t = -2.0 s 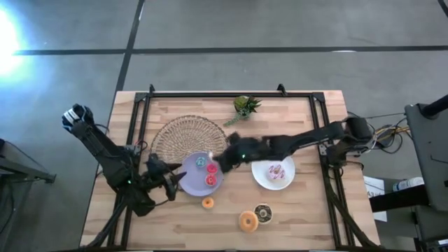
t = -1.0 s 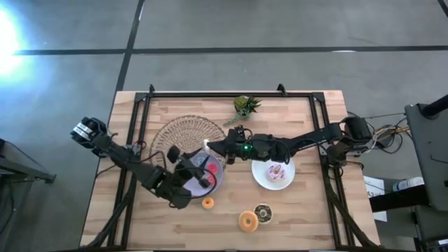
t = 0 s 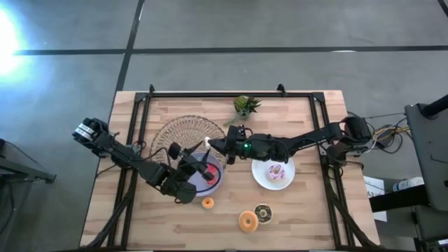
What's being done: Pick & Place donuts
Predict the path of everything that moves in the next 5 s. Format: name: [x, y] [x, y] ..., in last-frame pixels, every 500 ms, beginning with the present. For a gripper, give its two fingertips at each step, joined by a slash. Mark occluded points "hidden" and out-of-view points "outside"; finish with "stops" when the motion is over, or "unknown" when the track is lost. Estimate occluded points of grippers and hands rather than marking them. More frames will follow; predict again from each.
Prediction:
small white donut: [207, 142] [207, 142] [205, 147] hidden hidden hidden hidden hidden [193, 172] stops
robot's left gripper: [203, 142]/[209, 147] [207, 142]/[209, 144] [206, 146]/[206, 146] [189, 165]/[189, 165] [190, 166]/[190, 166] [191, 169]/[192, 174] [194, 174]/[195, 180] [196, 171]/[198, 178] [203, 200]/[203, 207] [210, 209]/[209, 216] [209, 205]/[209, 210]
robot's right gripper: [209, 141]/[209, 141] [209, 141]/[209, 142] [219, 150]/[221, 151] [242, 145]/[246, 143] [241, 148]/[245, 146] [242, 148]/[245, 145] [242, 148]/[245, 145] [242, 151]/[245, 148] [245, 161]/[248, 157] [250, 167]/[252, 164] [250, 168]/[252, 164]

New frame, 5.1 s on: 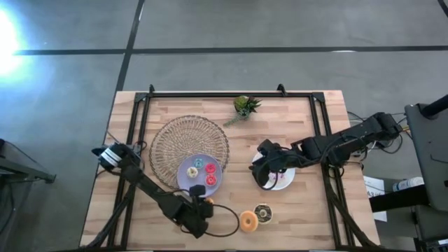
small yellow donut: [208, 203] hidden [211, 199] [216, 185] [214, 187] [215, 188] [213, 184] [211, 178] [198, 188] hidden [202, 184]
robot's left gripper: [208, 206]/[208, 211] [208, 205]/[208, 206] [210, 202]/[210, 202] [214, 187]/[214, 187] [213, 189]/[213, 189] [214, 189]/[214, 189] [215, 179]/[215, 180] [195, 162]/[197, 169] [177, 157]/[181, 163] stops
robot's right gripper: [250, 167]/[252, 164] [249, 167]/[252, 163] [237, 188]/[235, 181] [229, 192]/[226, 182] [220, 194]/[217, 182] [218, 189]/[216, 181] [218, 184]/[217, 183] [215, 182]/[215, 182] [198, 189]/[198, 188] [200, 189]/[200, 188] [206, 179]/[207, 171]

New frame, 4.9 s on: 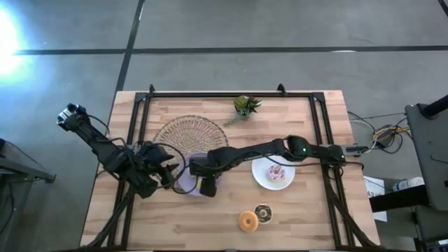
large pink donut: [248, 221] [248, 221] [248, 221] [248, 221] [248, 220] [248, 215] [249, 211] stops
robot's left gripper: [174, 157]/[178, 163] [175, 158]/[179, 164] [181, 163]/[185, 170] stops
robot's right gripper: [205, 181]/[207, 175] [234, 185]/[234, 178] [267, 207]/[265, 200] [265, 210]/[265, 202] [262, 210]/[262, 203] [262, 173]/[262, 173] [268, 152]/[268, 151] [275, 157]/[277, 154] [277, 155]/[281, 149] [265, 173]/[265, 165] [263, 212]/[258, 204]

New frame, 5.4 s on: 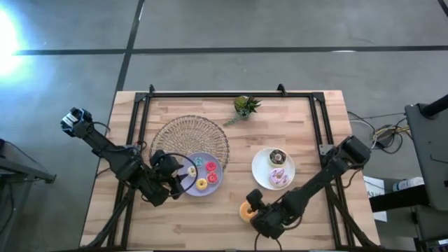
large pink donut: [249, 211] [254, 205] [258, 188] [258, 152] [256, 139] [256, 135] [255, 135] [256, 141] [259, 151] [261, 162] [264, 165]
robot's left gripper: [184, 167]/[188, 174] [184, 168]/[188, 175] [193, 167]/[196, 174] [225, 157]/[229, 164] [238, 145]/[243, 153] [249, 138]/[254, 145] [249, 137]/[254, 145] [249, 137]/[252, 141] [249, 141]/[249, 141] [255, 162]/[255, 162] [260, 166]/[259, 166]
robot's right gripper: [255, 220]/[251, 213] [253, 221]/[250, 214] [257, 199]/[257, 198] [260, 149]/[260, 149] [256, 135]/[256, 136] [256, 132]/[256, 133] [255, 132]/[255, 132] [252, 137]/[253, 138] [265, 148]/[268, 148] [281, 146]/[284, 146] [284, 140]/[286, 139]

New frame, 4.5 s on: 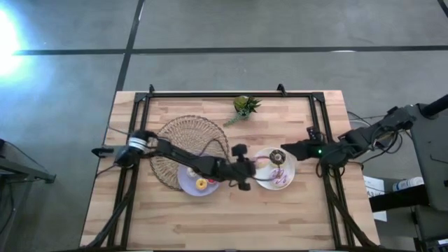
large pink donut: [261, 162] [264, 165] [265, 165] [266, 169] stops
robot's left gripper: [255, 162]/[255, 162] [260, 166]/[259, 166] [258, 162]/[258, 162] [260, 165]/[260, 171] [249, 168]/[249, 174] [238, 174]/[239, 181] [216, 172]/[214, 177] [197, 149]/[195, 154] [185, 151]/[183, 156] [180, 147]/[179, 152] [178, 143]/[178, 148]
robot's right gripper: [281, 146]/[284, 146] [284, 140]/[286, 139] [284, 140]/[286, 139] [284, 140]/[286, 139] [284, 143]/[286, 141] [283, 151]/[285, 146] [278, 161]/[277, 154] [285, 146]/[283, 140] [285, 145]/[285, 139] [282, 146]/[283, 140] [282, 143]/[284, 138]

